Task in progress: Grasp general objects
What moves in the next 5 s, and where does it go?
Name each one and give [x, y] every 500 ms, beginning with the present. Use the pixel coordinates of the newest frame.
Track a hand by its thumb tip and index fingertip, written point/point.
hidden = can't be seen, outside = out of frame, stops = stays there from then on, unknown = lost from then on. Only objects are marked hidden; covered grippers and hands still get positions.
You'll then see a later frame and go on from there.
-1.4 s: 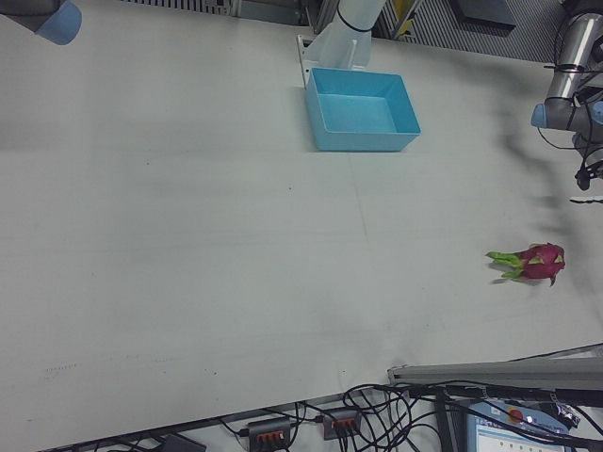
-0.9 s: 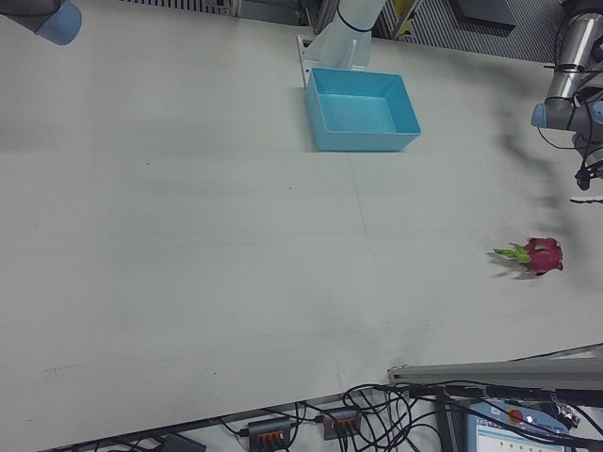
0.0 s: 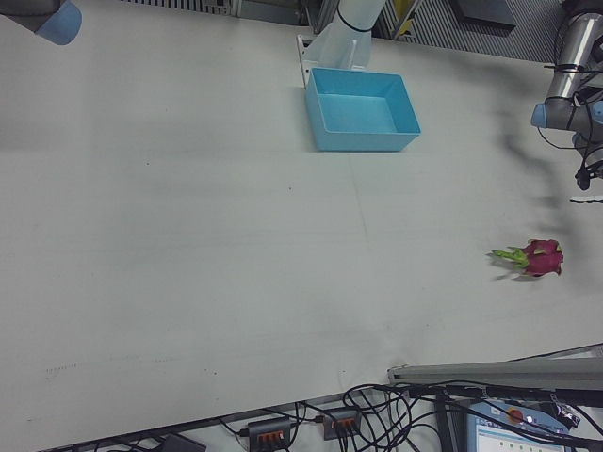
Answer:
dragon fruit: [534, 258] [534, 258] [534, 258] [534, 258] [534, 258] [534, 258] [534, 258] [533, 257] [534, 256] [541, 249] [548, 243]
robot hand: [570, 199]/[601, 254] [569, 198]/[601, 253] [556, 203]/[598, 260] [541, 209]/[592, 267] [527, 215]/[585, 275] [522, 221]/[579, 281] [516, 227]/[571, 286] [509, 229]/[555, 279] [505, 230]/[544, 272] [510, 227]/[551, 265] [515, 223]/[557, 257]

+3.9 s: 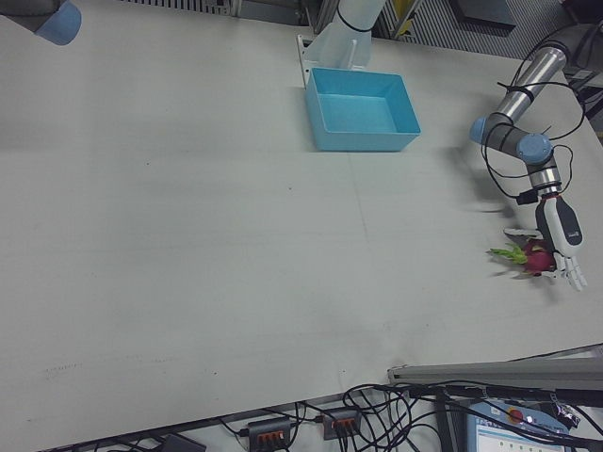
dragon fruit: [532, 257] [539, 251] [546, 245] [554, 239] [538, 217] [520, 193] [484, 155] [443, 114] [420, 95] [404, 85] [387, 76]
robot hand: [504, 231]/[543, 274] [509, 227]/[549, 266] [514, 224]/[556, 259] [519, 221]/[562, 251] [521, 200]/[542, 236] [523, 179]/[520, 221] [490, 144]/[479, 179] [448, 106]/[434, 132] [425, 89]/[408, 108] [408, 80]/[390, 94] [392, 71]/[373, 79]

